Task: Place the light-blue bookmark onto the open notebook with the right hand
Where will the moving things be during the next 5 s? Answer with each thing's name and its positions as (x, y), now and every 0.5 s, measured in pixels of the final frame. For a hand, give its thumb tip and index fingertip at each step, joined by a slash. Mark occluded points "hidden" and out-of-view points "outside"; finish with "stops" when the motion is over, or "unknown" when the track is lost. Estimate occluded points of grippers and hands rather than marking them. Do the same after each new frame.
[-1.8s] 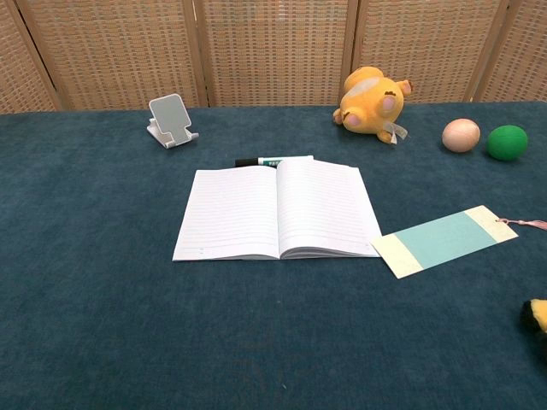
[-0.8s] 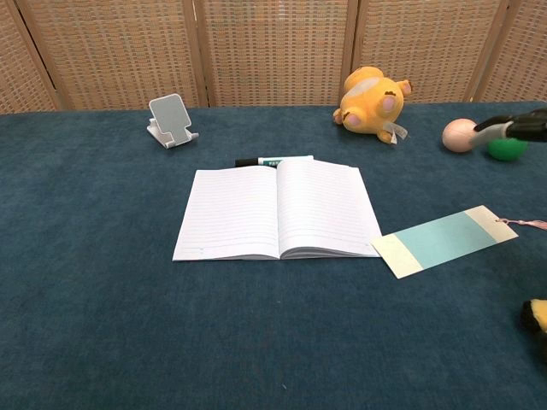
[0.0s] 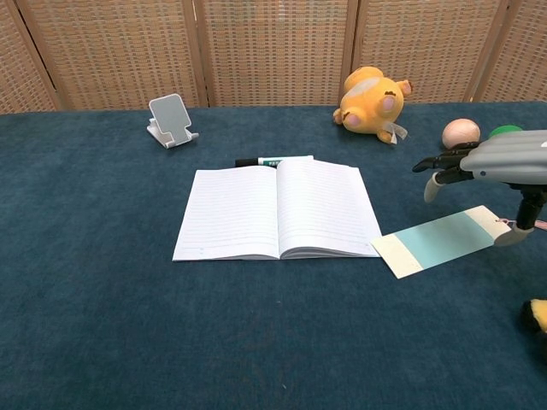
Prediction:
light-blue bookmark with pink tassel: (444, 240) (444, 240) (444, 240) (444, 240) (444, 240) (442, 241) (438, 237) (430, 211) (398, 164) (314, 130) (261, 155)
right robot hand: (496, 243)/(427, 202) (483, 252)/(417, 213) (478, 256)/(415, 219) (476, 258)/(414, 223) (473, 257)/(413, 224) (470, 258)/(412, 226) (465, 256)/(409, 224) (458, 231)/(402, 198) (426, 184)/(372, 150) (344, 144)/(288, 120) (289, 160)/(232, 155)

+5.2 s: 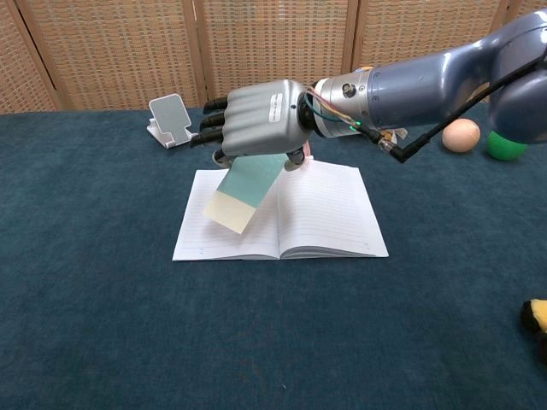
light-blue bookmark with pink tassel: (259, 165) (265, 182) (266, 179) (254, 205) (249, 215) (249, 215) (249, 215) (249, 215) (253, 214) (257, 209) (257, 210)
right robot hand: (285, 167)/(228, 168) (291, 175)/(233, 191) (289, 175)/(234, 195) (283, 155)/(210, 169) (278, 120)/(218, 117) (304, 149)/(254, 156) (261, 185)/(215, 194) (264, 212)/(222, 221) (275, 217)/(232, 226) (280, 215)/(238, 222) (279, 216)/(236, 223)

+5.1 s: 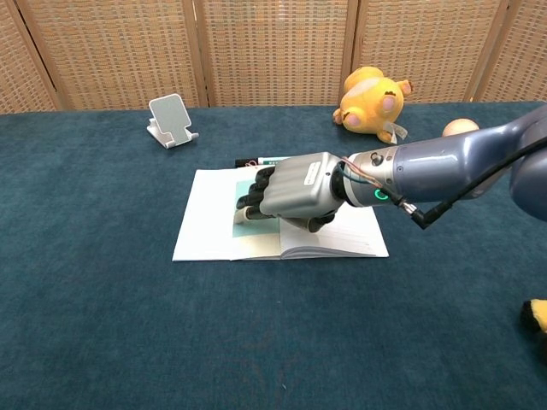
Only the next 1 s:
right robot hand: (279, 216)/(236, 223) (273, 210)/(230, 217) (303, 134)/(246, 117)

